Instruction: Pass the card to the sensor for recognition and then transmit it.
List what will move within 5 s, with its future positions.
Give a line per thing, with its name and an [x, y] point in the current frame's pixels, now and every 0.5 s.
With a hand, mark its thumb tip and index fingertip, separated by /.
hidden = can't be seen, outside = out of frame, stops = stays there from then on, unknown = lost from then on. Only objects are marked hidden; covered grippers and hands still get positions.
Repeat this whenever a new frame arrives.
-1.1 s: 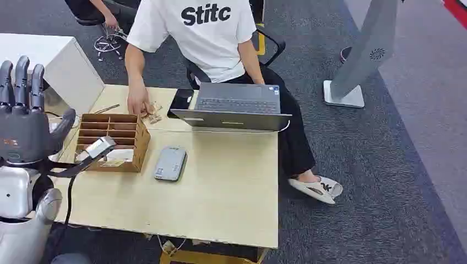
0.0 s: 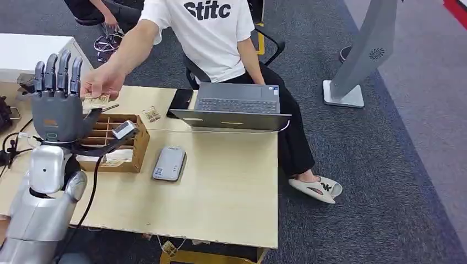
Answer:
small wooden card: [96, 101] [100, 100] [127, 114] [157, 138] [163, 152] hidden [164, 168] [117, 101] [123, 90] [134, 83] [146, 112]
grey five-fingered robot hand: [98, 110]/[78, 60] [99, 103]/[88, 82] [125, 117]/[121, 110] [158, 142]/[157, 134] [164, 158]/[164, 150] [160, 166]/[161, 158] [162, 165]/[162, 158] [134, 127]/[132, 119] [124, 104]/[119, 84] [137, 109]/[127, 72] [133, 146]/[122, 100]
human hand (person's right) on the left: [96, 96]/[83, 96] [100, 94]/[90, 97] [163, 82]/[161, 89] [232, 75]/[235, 85] [242, 81]/[243, 91] [241, 81]/[241, 90] [239, 80]/[240, 88] [158, 83]/[162, 92] [109, 79]/[107, 87] [122, 79]/[111, 83] [145, 106]/[136, 113]

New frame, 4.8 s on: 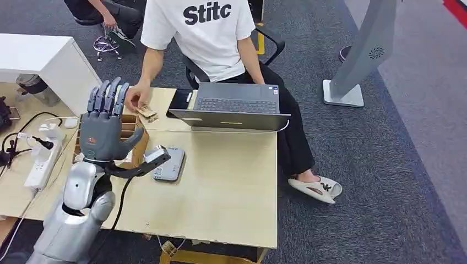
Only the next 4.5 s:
small wooden card: hidden [112, 163] [112, 163] [112, 163] [112, 164] [110, 168] hidden hidden [101, 137] [89, 114]
brown wooden compartment organizer: [112, 143] [112, 143] [112, 143] [112, 143] [111, 144] [110, 148] [110, 151] stops
grey five-fingered robot hand: [141, 130]/[126, 85] [118, 176]/[114, 129] [109, 196]/[111, 151] [109, 194]/[108, 151] [112, 188]/[107, 146] [114, 180]/[110, 147] [114, 169]/[113, 155] [113, 163]/[111, 152] [102, 141]/[98, 132] [89, 118]/[85, 109]
human hand (person's right) on the left: [141, 105]/[134, 111] [152, 109]/[139, 117] [151, 112]/[141, 120] [150, 112]/[140, 120] [132, 113]/[120, 116] [125, 118]/[109, 126] [125, 120]/[111, 125] [121, 117]/[113, 119] [104, 111]/[104, 116] [87, 106]/[92, 116]

